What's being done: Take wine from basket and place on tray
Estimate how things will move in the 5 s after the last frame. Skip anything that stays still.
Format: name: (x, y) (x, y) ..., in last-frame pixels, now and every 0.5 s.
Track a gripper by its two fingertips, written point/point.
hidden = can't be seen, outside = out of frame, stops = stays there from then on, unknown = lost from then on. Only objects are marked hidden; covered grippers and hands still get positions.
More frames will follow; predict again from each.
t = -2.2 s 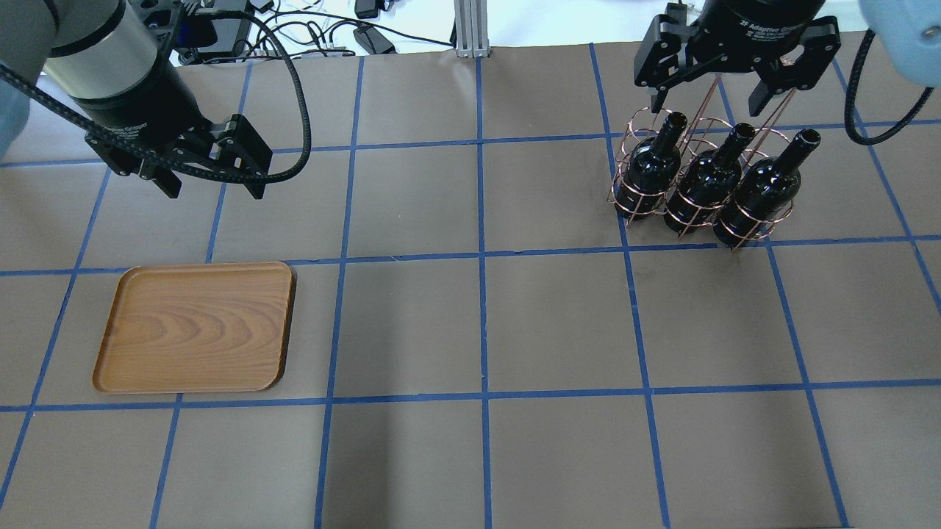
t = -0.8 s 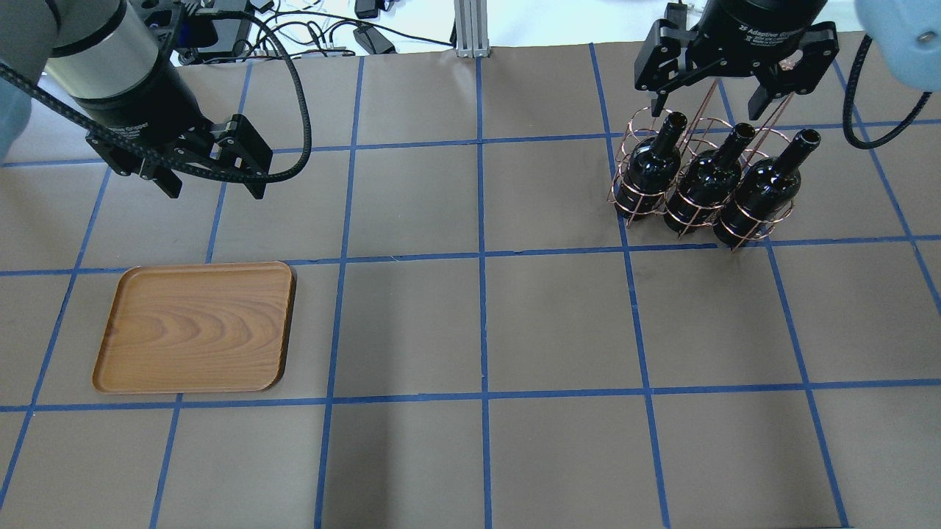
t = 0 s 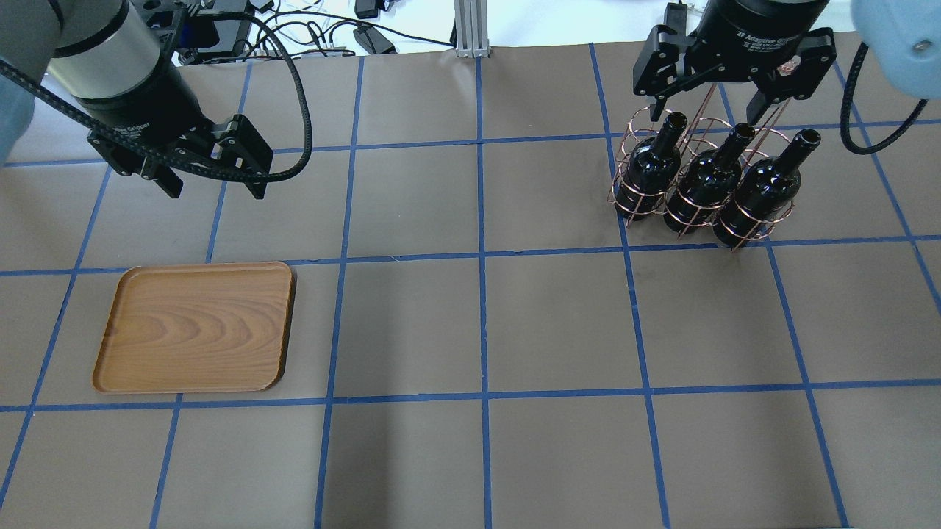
robot's right gripper: (658, 114)/(746, 117) (658, 115)/(746, 118) (656, 115)/(744, 118) (658, 115)/(746, 119) (672, 119)/(758, 124) (714, 109)/(786, 116) (727, 123)/(788, 133) (716, 131)/(773, 141) (715, 141)/(766, 151) (718, 146)/(758, 154) (719, 142)/(743, 147)

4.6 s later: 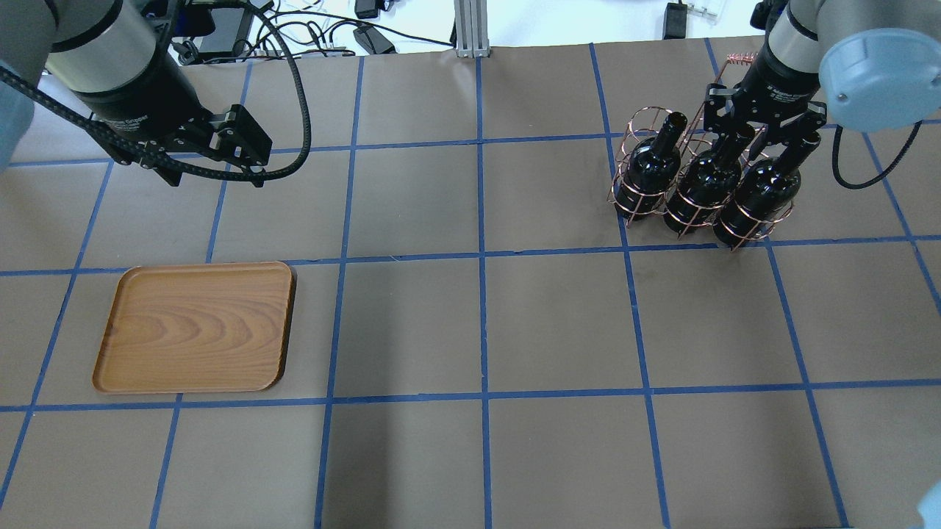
dark wine bottle: (707, 179) (714, 167) (720, 148) (636, 174) (552, 201) (472, 227) (442, 252) (426, 271) (429, 278) stops
robot's left gripper: (183, 180)/(259, 181) (180, 179)/(257, 180) (180, 180)/(257, 181) (177, 181)/(254, 182) (173, 179)/(249, 181) (151, 178)/(229, 177) (140, 179)/(218, 178) (140, 182)/(218, 181) (145, 187)/(222, 187) (148, 191)/(225, 190) (154, 194)/(231, 193)
robot's right gripper: (718, 147)/(753, 153) (720, 140)/(744, 145) (750, 96)/(777, 101) (711, 91)/(742, 95) (570, 141)/(599, 148) (461, 186)/(486, 193) (413, 221)/(436, 228) (405, 245)/(427, 252) (405, 251)/(427, 258) (390, 240)/(443, 258) (442, 176)/(510, 188)

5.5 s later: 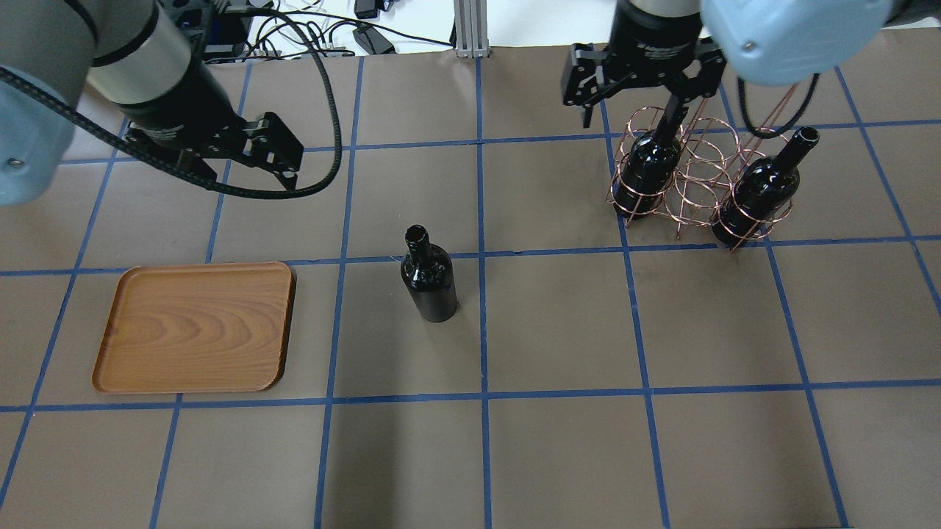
dark wine bottle: (429, 278) (429, 278) (429, 278) (429, 278) (429, 278) (427, 278) (425, 273) (356, 248) (250, 250) (188, 261) (170, 275)
robot's left gripper: (214, 185)/(288, 185) (329, 205)/(402, 213) (379, 223)/(446, 236) (389, 227)/(451, 242) (392, 236)/(446, 249) (399, 242)/(436, 252) (404, 243)/(426, 249) (341, 214)/(363, 220) (214, 203)/(236, 210) (132, 229)/(153, 234) (115, 246)/(135, 250)
robot's right gripper: (585, 123)/(663, 119) (661, 110)/(744, 103) (664, 123)/(746, 116) stops

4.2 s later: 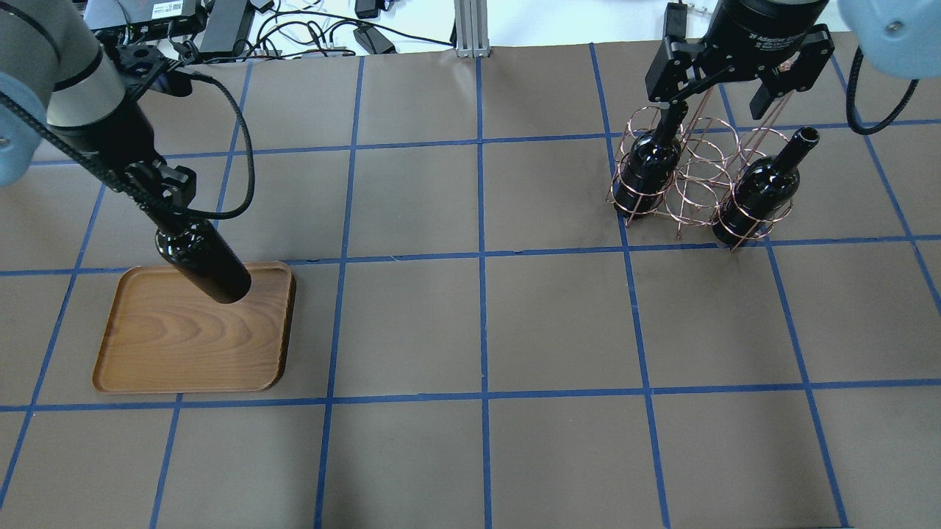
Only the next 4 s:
dark wine bottle: (197, 253) (180, 268) (162, 282) (163, 289) stops
robot's left gripper: (166, 212)/(188, 219) (117, 241)/(137, 246) (115, 248)/(135, 252) (118, 253)/(138, 256) (111, 248)/(143, 253) (71, 207)/(143, 210) (114, 169)/(194, 172) (205, 177)/(283, 180) (218, 182)/(295, 186)

